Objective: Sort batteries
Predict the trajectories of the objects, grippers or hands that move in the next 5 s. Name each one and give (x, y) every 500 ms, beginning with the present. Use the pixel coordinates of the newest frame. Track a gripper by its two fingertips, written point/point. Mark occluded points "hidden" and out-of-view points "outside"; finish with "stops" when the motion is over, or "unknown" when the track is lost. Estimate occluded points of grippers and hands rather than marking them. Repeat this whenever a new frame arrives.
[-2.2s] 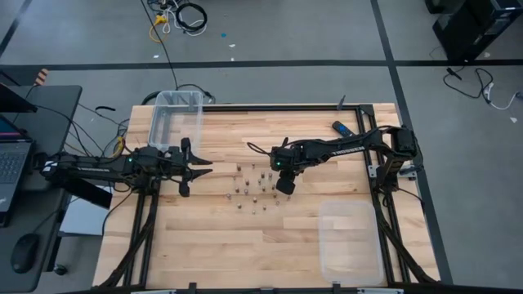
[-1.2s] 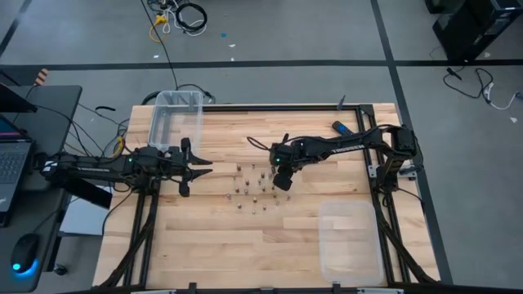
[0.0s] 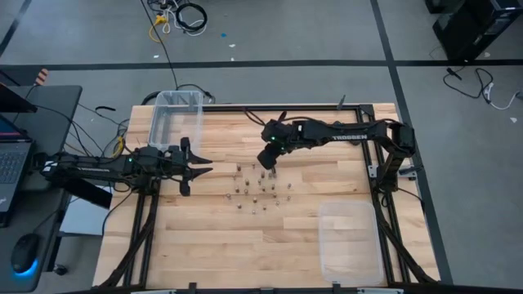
robot's right gripper: (265, 151)/(268, 147) (270, 155)/(273, 152) (271, 165)/(271, 160) (270, 173)/(270, 164) (271, 178)/(272, 167) stops

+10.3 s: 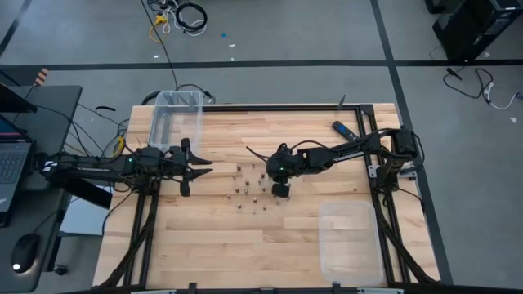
large silver battery: hidden hidden hidden hidden hidden (323, 201) (340, 225) hidden (330, 220) stops
robot's left gripper: (212, 163)/(213, 169) (212, 163)/(213, 169) (212, 163)/(213, 169) (212, 161)/(212, 167) (211, 159)/(211, 165) (209, 154)/(209, 160) stops
robot's right gripper: (269, 177)/(270, 172) (269, 176)/(270, 174) (268, 174)/(268, 172) (267, 163)/(268, 161) (290, 152)/(291, 149) (328, 197)/(328, 196) (346, 222)/(346, 221) (346, 227)/(349, 222) (323, 197)/(325, 192) (297, 166)/(300, 162) (291, 182)/(293, 178)

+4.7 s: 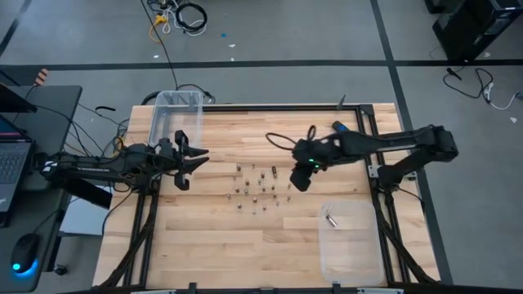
robot's right gripper: (292, 172)/(295, 168) (291, 185)/(293, 181) (288, 185)/(292, 180) (287, 186)/(292, 180) (287, 187)/(291, 182) (287, 187)/(291, 182) (287, 187)/(291, 182) (287, 186)/(290, 183) (288, 186)/(290, 183) (289, 185)/(290, 184) (298, 193)/(298, 189)

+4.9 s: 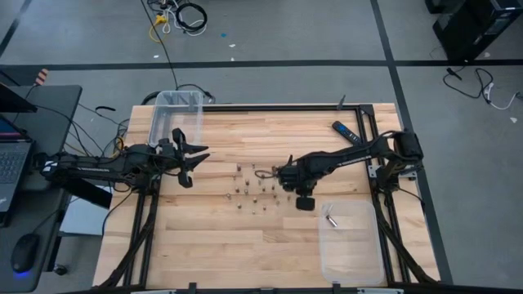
robot's right gripper: (301, 192)/(301, 189) (295, 192)/(295, 187) (297, 194)/(297, 188) (298, 194)/(299, 190) (299, 192)/(299, 192) (298, 191)/(298, 191) (299, 185)/(299, 185) (301, 170)/(301, 170) (326, 190)/(326, 190) (349, 226)/(349, 226) (348, 242)/(348, 242)

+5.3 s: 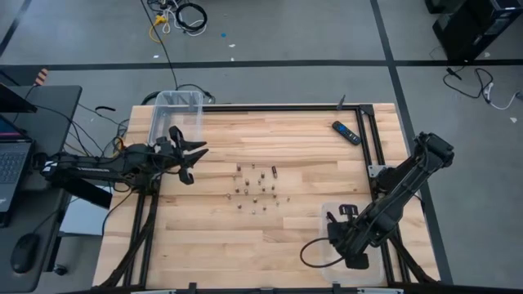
robot's right gripper: (343, 244)/(343, 241) (341, 242)/(341, 238) (312, 201)/(312, 199) (291, 176)/(292, 174) (286, 195)/(286, 192) (289, 200)/(289, 193) (290, 202)/(289, 194) (289, 203)/(289, 195) (289, 199)/(288, 194) (289, 199)/(289, 199) (291, 199)/(290, 198)

